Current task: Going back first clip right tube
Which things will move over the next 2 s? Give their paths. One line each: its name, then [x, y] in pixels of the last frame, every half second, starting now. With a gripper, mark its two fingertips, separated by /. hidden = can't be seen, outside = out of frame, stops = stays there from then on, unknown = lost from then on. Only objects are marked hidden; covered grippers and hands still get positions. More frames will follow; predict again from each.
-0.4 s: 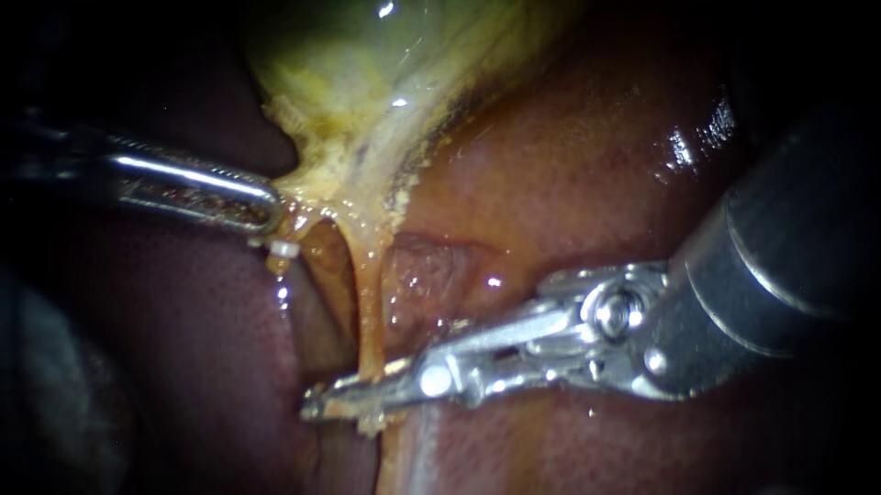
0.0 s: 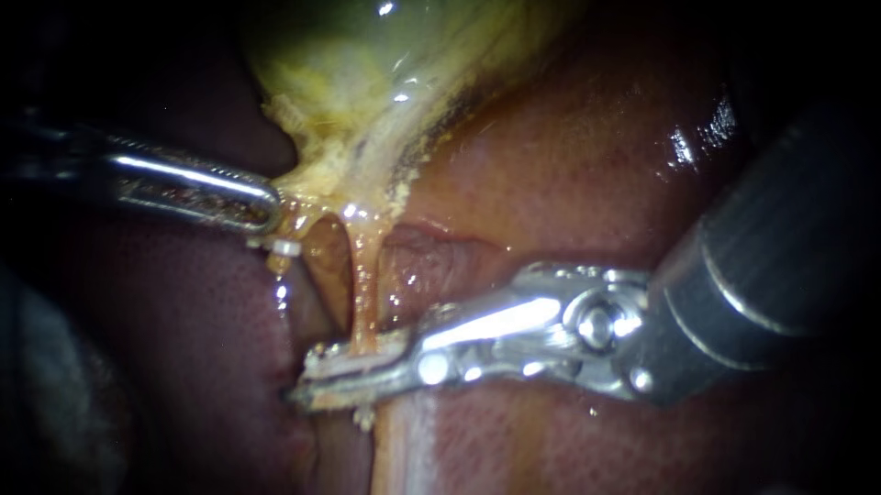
white surgical clip: [355, 364] [377, 360] [377, 360] [377, 360] [389, 363]
left gripper: [281, 205]/[274, 224] [281, 205]/[274, 224] [279, 206]/[273, 226] [279, 207]/[273, 226] [308, 221]/[300, 240]
right gripper: [304, 378]/[292, 400] [350, 316]/[328, 377] [438, 286]/[431, 375] [512, 248]/[508, 341] [547, 235]/[546, 329]

